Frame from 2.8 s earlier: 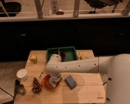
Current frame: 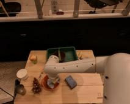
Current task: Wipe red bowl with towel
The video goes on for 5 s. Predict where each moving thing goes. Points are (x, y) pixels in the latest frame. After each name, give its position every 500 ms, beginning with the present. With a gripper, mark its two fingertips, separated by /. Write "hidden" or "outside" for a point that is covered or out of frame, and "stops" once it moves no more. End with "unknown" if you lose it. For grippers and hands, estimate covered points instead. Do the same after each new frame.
red bowl: (50, 82) (50, 82) (50, 82) (51, 82) (51, 82) (50, 83) (50, 84) (53, 85) (54, 84) (55, 80) (51, 79)
blue-grey towel: (52, 83) (52, 83) (54, 83) (54, 79) (50, 78) (49, 81) (51, 85) (54, 83) (52, 78) (48, 82) (52, 86)
robot's right gripper: (54, 83)/(53, 82) (53, 83)/(53, 82) (55, 82)/(54, 82) (56, 79)/(55, 78) (51, 77)/(51, 76) (48, 80)/(47, 80) (53, 87)/(52, 86) (58, 83)/(57, 82) (53, 78)/(53, 77) (49, 81)/(48, 80) (54, 87)/(53, 87)

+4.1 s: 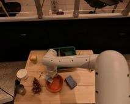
red bowl: (54, 84) (55, 79) (50, 80) (49, 79) (49, 79) (49, 79) (49, 79) (49, 79) (51, 80) stops
blue-grey towel: (50, 78) (47, 83) (54, 87) (57, 82) (56, 77) (51, 76) (48, 79) (52, 82) (55, 77) (51, 76) (46, 78)
robot's right gripper: (52, 78)/(51, 77) (49, 83)/(48, 82) (56, 88)/(55, 87) (59, 82)/(58, 82) (58, 77)/(57, 77) (53, 76)/(52, 75) (49, 79)/(48, 79) (54, 82)/(53, 81) (57, 78)/(56, 77) (52, 76)/(51, 75) (48, 79)/(47, 78)

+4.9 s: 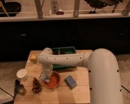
blue-grey towel: (46, 78) (48, 77) (50, 77) (50, 76) (49, 75) (47, 75) stops
robot's right gripper: (48, 78)/(47, 77) (51, 82)/(50, 81) (55, 78)/(54, 77) (51, 75)/(50, 74) (50, 75)/(49, 74) stops

